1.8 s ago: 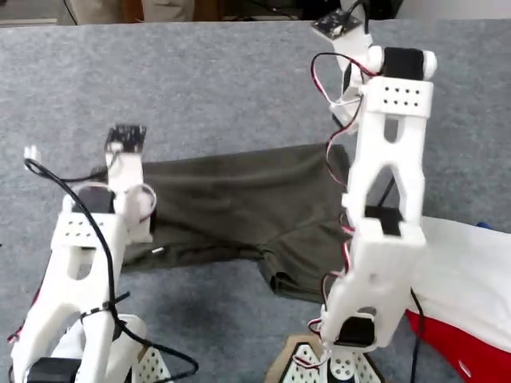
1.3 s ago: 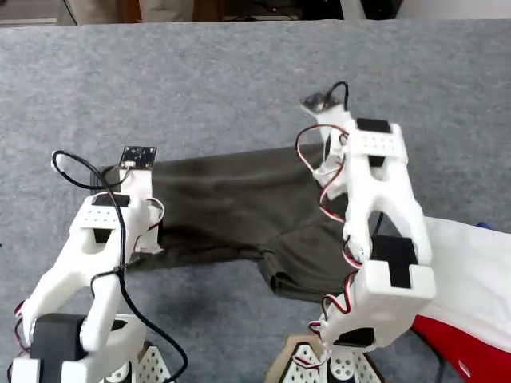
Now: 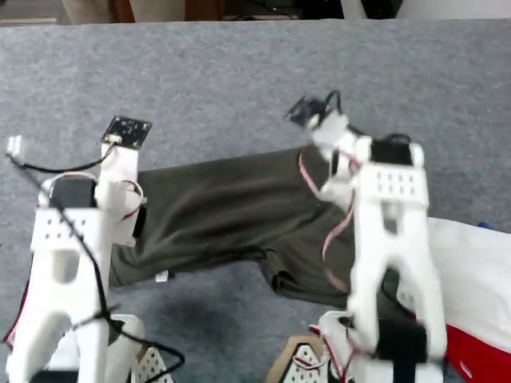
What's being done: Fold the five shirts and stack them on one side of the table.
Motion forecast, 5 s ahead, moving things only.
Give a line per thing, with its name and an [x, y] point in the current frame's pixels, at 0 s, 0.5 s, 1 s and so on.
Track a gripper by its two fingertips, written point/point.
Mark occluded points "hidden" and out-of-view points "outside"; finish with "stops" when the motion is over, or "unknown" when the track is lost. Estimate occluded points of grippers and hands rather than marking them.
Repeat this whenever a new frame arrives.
dark olive green shirt: [233, 215] [233, 215] [233, 215] [233, 215] [232, 214] [227, 211] [220, 209] stops
left gripper: [114, 252]/[127, 252] [108, 255]/[121, 253] [103, 258]/[115, 254] [99, 260]/[112, 255] [99, 261]/[112, 255] [100, 262]/[113, 256] [100, 262]/[113, 256] [100, 262]/[113, 256] [100, 262]/[113, 257] [98, 256]/[114, 247] [94, 245]/[116, 230]
right gripper: [343, 215]/[358, 203] [327, 244]/[337, 230] [310, 274]/[317, 256] [300, 289]/[304, 273] [299, 269]/[302, 262] [288, 228]/[291, 221] [276, 182]/[279, 175] [284, 161]/[288, 153] [290, 164]/[296, 151] [296, 177]/[303, 161] [302, 192]/[309, 176]

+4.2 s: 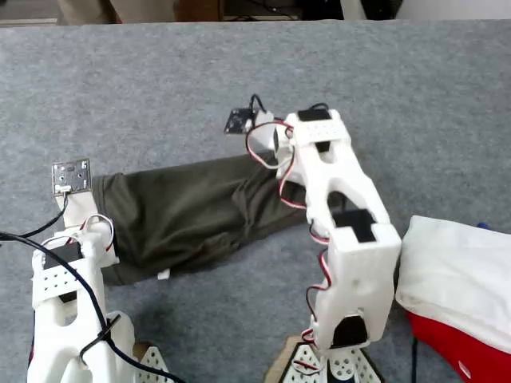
dark olive green shirt: [217, 207] [217, 207] [217, 207] [218, 207] [218, 207] [218, 207] [219, 206] [224, 204] [237, 201] [263, 197] [281, 194]
left gripper: [101, 263]/[113, 257] [97, 252]/[115, 240] [93, 241]/[117, 223] [96, 230]/[126, 218] [93, 221]/[124, 214] [92, 222]/[122, 217] [103, 223]/[123, 220] [122, 204]/[130, 203] [178, 191]/[186, 192] [247, 185]/[255, 187] [289, 175]/[299, 177]
right gripper: [292, 168]/[299, 152] [299, 183]/[305, 167] [305, 198]/[312, 182] [320, 198]/[327, 182] [329, 197]/[335, 182] [331, 196]/[338, 182] [333, 194]/[341, 180] [364, 172]/[376, 164] [429, 164]/[444, 166] [450, 180]/[464, 184] [458, 185]/[472, 189]

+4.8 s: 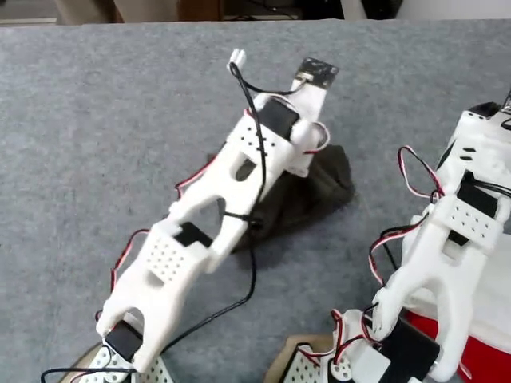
dark olive green shirt: [279, 195] [282, 193] [285, 191] [287, 189] [287, 190] [287, 190] [287, 190] [290, 190] [294, 189] [298, 189] [301, 188]
left gripper: [288, 180]/[295, 183] [291, 168]/[305, 169] [293, 155]/[315, 155] [266, 136]/[293, 134] [149, 108]/[171, 104] [147, 147]/[160, 144] [146, 159]/[156, 156] [145, 164]/[154, 160] [145, 164]/[154, 160] [145, 164]/[154, 160] [157, 165]/[166, 162]
right gripper: [461, 188]/[475, 193] [453, 179]/[467, 183] [445, 170]/[459, 173] [413, 162]/[427, 161] [305, 158]/[321, 146] [283, 161]/[301, 150] [278, 166]/[288, 160] [291, 169]/[299, 164] [316, 170]/[324, 165] [341, 170]/[349, 166] [358, 180]/[366, 176]

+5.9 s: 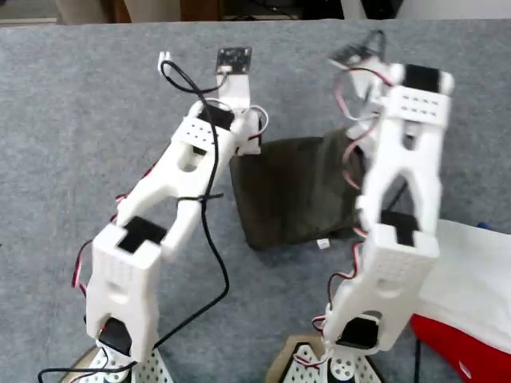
dark olive green shirt: [303, 188] [303, 188] [303, 188] [303, 188] [303, 188] [303, 188] [304, 188] [304, 188] [305, 188] [329, 191] [369, 210]
left gripper: [241, 160]/[257, 160] [238, 154]/[253, 154] [234, 148]/[250, 148] [234, 168]/[248, 168] [237, 181]/[251, 181] [236, 167]/[255, 164] [238, 161]/[257, 157] [245, 166]/[258, 163] [251, 170]/[259, 168] [285, 165]/[293, 163] [339, 188]/[350, 185]
right gripper: [360, 162]/[376, 155] [362, 162]/[376, 156] [364, 161]/[376, 157] [360, 189]/[375, 184] [350, 214]/[369, 206] [345, 218]/[363, 210] [345, 218]/[360, 211] [346, 218]/[357, 213] [347, 218]/[355, 214] [381, 223]/[390, 222] [416, 253]/[424, 255]

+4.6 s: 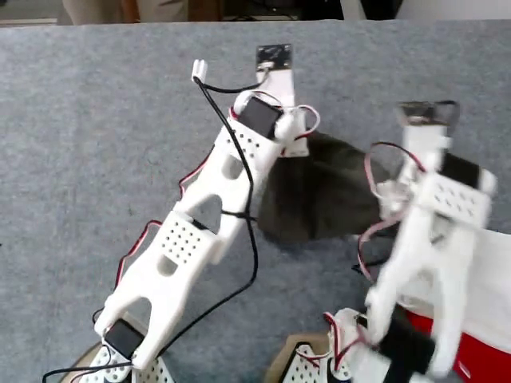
dark olive green shirt: [334, 191] [377, 215] [421, 238] [465, 262] [462, 266] [459, 271] [457, 276] stops
left gripper: [291, 164]/[299, 162] [351, 194]/[362, 191] [411, 225]/[425, 220] [471, 255]/[488, 249] [357, 203]/[375, 197] [243, 152]/[263, 145] [129, 100]/[150, 93] [117, 184]/[133, 176] [109, 257]/[122, 248] [117, 280]/[128, 272] [107, 293]/[117, 285]
right gripper: [388, 224]/[397, 224] [422, 260]/[430, 262] [457, 296]/[464, 300] [491, 332]/[497, 338] [450, 311]/[459, 311] [410, 290]/[421, 285] [369, 269]/[383, 258] [361, 271]/[376, 260] [354, 274]/[368, 263] [346, 282]/[361, 270] [344, 287]/[359, 275]

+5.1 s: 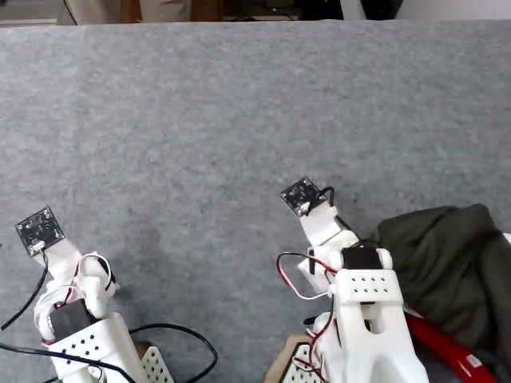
dark olive green shirt: [454, 276] [454, 276] [447, 278] [410, 265] [373, 252] [335, 239] [223, 223] [251, 205] [265, 209] stops
right gripper: [344, 287]/[359, 275] [344, 288]/[361, 275] [390, 271]/[398, 266] [363, 259]/[372, 252] [336, 246]/[345, 238] [310, 233]/[318, 224] [228, 207]/[234, 198] [288, 151]/[301, 141] [363, 154]/[377, 144] [299, 172]/[315, 161] [279, 182]/[296, 168]

